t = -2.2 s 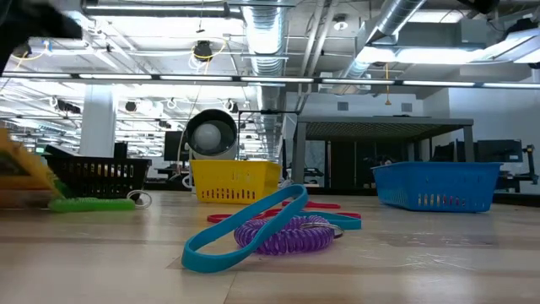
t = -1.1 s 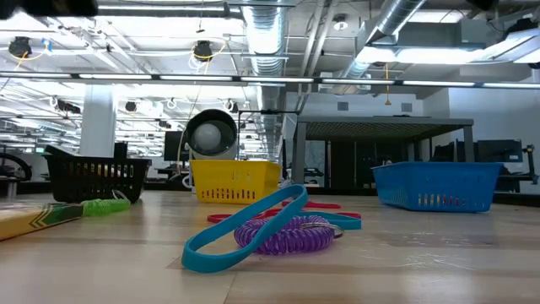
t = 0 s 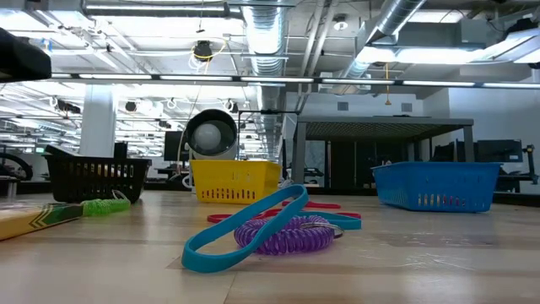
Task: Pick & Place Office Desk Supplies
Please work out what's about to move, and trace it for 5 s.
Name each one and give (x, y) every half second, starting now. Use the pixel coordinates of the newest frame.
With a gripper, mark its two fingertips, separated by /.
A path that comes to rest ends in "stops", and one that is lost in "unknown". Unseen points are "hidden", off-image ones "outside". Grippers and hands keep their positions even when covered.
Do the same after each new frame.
yellow cardboard retail package: (17, 218) (10, 213) (0, 215) (8, 213) (40, 211) (67, 178) (102, 108) (120, 91) (113, 100) (102, 112) (111, 121)
green coil keychain: (105, 205) (105, 205) (105, 205) (105, 205) (136, 206) (156, 206) (163, 206) stops
robot's left gripper: outside outside outside outside outside (10, 144)/(10, 144) (90, 38)/(90, 38) (121, 39)/(121, 39) (126, 42)/(126, 42) (113, 74)/(113, 74) (115, 94)/(115, 94)

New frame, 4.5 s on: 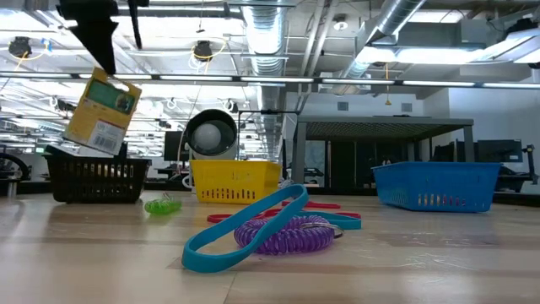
yellow cardboard retail package: (102, 112) (111, 121) (119, 130) (110, 140) (97, 151) (91, 155) stops
robot's left gripper: (113, 74)/(113, 74) (115, 94)/(115, 94) (127, 84)/(127, 84) (122, 87)/(122, 87) (115, 100)/(114, 99) (184, 68)/(172, 49) (229, 64)/(226, 50) (194, 69)/(183, 58) (164, 119)/(141, 116) (188, 166)/(151, 174) (184, 186)/(141, 198)
robot's right gripper: outside outside outside outside outside outside outside/(444, 11) outside outside outside outside

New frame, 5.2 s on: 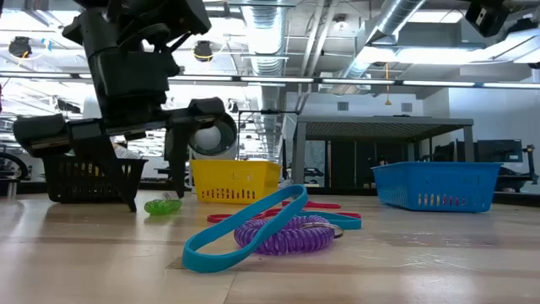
green coil keychain: (163, 206) (176, 200) (175, 199) (195, 121) (214, 43) (228, 16) (230, 20) (237, 27) (244, 27) stops
robot's left gripper: (182, 198)/(140, 211) (184, 199)/(171, 204) (167, 197)/(165, 198) (221, 29)/(221, 29) outside (225, 21)/(225, 20) (226, 22)/(226, 22) (230, 25)/(230, 25) (242, 27)/(242, 27) stops
robot's right gripper: outside outside outside outside outside outside/(350, 8) (301, 5)/(306, 31) (273, 3)/(278, 33) (252, 1)/(258, 31) (252, 10)/(257, 32) (254, 17)/(254, 19)

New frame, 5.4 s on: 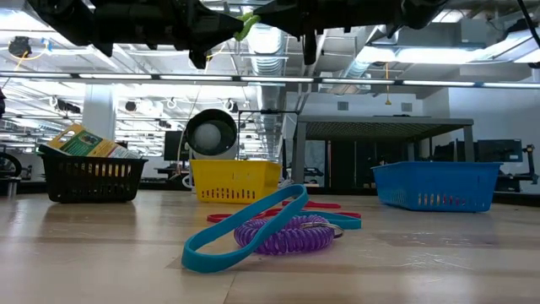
green coil keychain: (246, 26) (249, 19) (268, 15) (351, 33) (412, 93) (434, 138) (440, 148) (439, 189) (439, 197) stops
robot's left gripper: (241, 27)/(241, 26) (242, 24)/(241, 21) (242, 12)/outside (212, 13)/outside (211, 21)/(205, 7) (211, 27)/(206, 15) stops
robot's right gripper: (254, 15)/(254, 15) (262, 1)/(262, 1) (262, 12)/(262, 12) (354, 23)/(354, 23) (412, 95)/(412, 95) (419, 130)/(419, 130) (424, 139)/(424, 139) (424, 138)/(425, 139) (425, 138)/(440, 143) (525, 47)/(530, 68) outside

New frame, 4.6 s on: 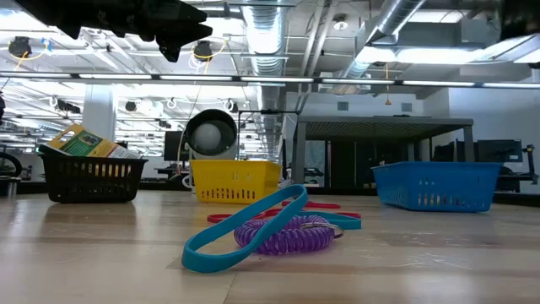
robot's left gripper: (211, 30)/(205, 18) (211, 30)/(206, 18) (210, 31)/(205, 19) (210, 31)/(205, 19) (210, 31)/(205, 19) (210, 31)/(205, 19) (210, 31)/(205, 19) (212, 22)/(207, 10) (213, 17)/(207, 5) stops
robot's right gripper: outside outside outside outside outside outside outside outside outside (534, 56)/(536, 62) (445, 41)/(447, 46)

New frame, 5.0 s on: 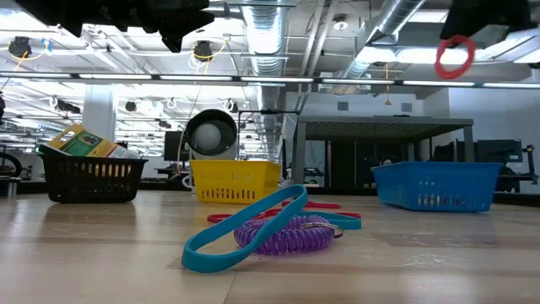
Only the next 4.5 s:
red coil keychain: (455, 57) (445, 87) (434, 117) (435, 144) (444, 173) (437, 190) stops
robot's left gripper: (213, 16)/(207, 4) (213, 15)/(208, 3) (215, 19)/(210, 7) (217, 24)/(212, 13) (217, 25)/(212, 14) (216, 25)/(212, 14) (213, 40)/(209, 27) (211, 49)/(207, 36) (198, 88)/(196, 81) (195, 94)/(193, 87)
robot's right gripper: (445, 41)/(447, 46) (426, 83)/(429, 86) (426, 124)/(429, 126) (422, 130)/(424, 133) (432, 164)/(434, 165) (427, 152)/(438, 158) (380, 91)/(385, 106) (333, 131)/(335, 135) (324, 181)/(324, 180) (311, 189)/(312, 187)

